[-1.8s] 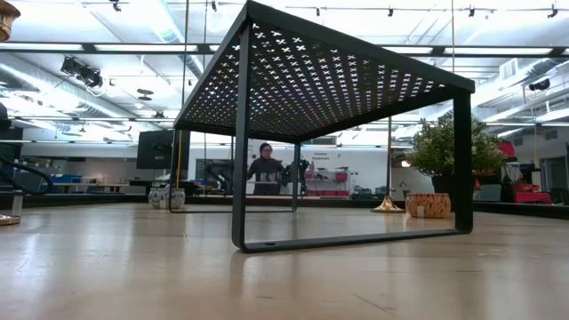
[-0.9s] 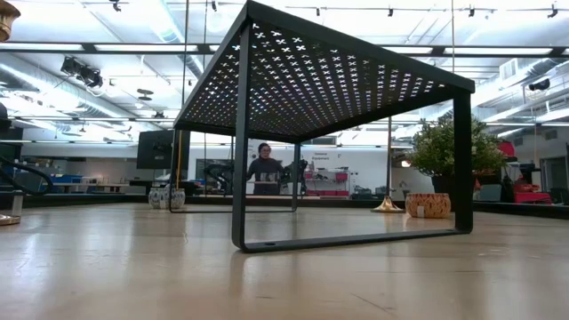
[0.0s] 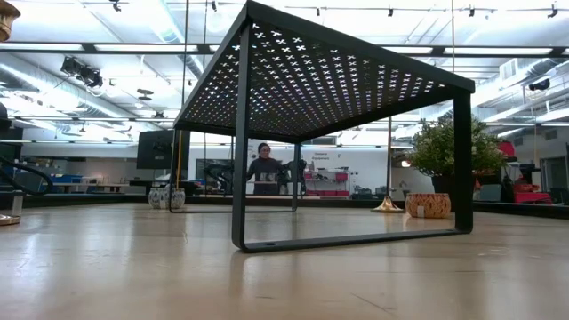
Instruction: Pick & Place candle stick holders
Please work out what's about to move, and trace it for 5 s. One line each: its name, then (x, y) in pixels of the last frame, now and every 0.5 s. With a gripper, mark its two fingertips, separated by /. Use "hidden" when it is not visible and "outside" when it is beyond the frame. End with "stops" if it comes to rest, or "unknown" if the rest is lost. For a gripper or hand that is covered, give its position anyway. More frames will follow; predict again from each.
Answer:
robot's right gripper: outside outside outside (452, 15)/(452, 16) (447, 42)/(447, 43) (440, 67)/(441, 68) (433, 86)/(433, 87) (424, 104)/(425, 105) (415, 108)/(415, 109) (410, 106)/(412, 108) (405, 104)/(412, 111)

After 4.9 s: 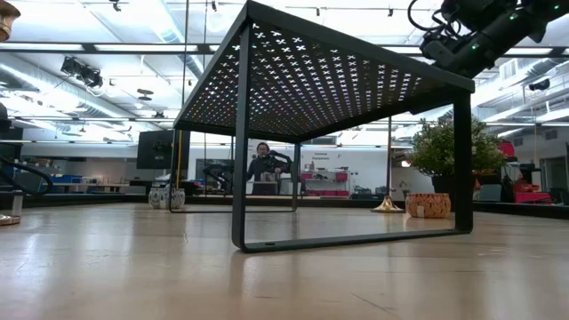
tall thin brass candlestick holder: (389, 153) (389, 153) (389, 153) (389, 153) (389, 153) (389, 153) (389, 153) (387, 142) (384, 124) (380, 107) (374, 70)
robot's right gripper: (406, 103)/(412, 110) (397, 105)/(406, 113) (389, 111)/(399, 116) (383, 116)/(394, 120) (380, 117)/(390, 120) (382, 117)/(388, 119) (384, 118)/(387, 119) (385, 118)/(386, 119) (383, 115)/(384, 115) (377, 78)/(377, 79) (375, 36)/(375, 36)

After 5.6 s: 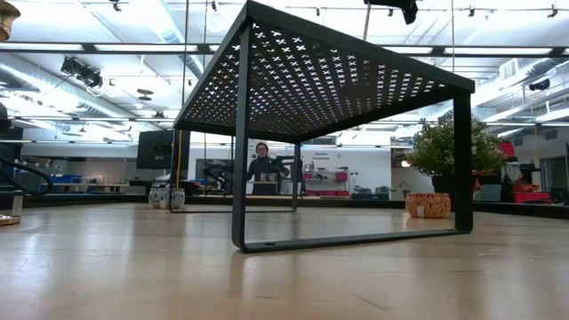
tall thin brass candlestick holder: (366, 27) (356, 11) (343, 4) (334, 1) (332, 0) (331, 4) (331, 11) (329, 13) (327, 15) stops

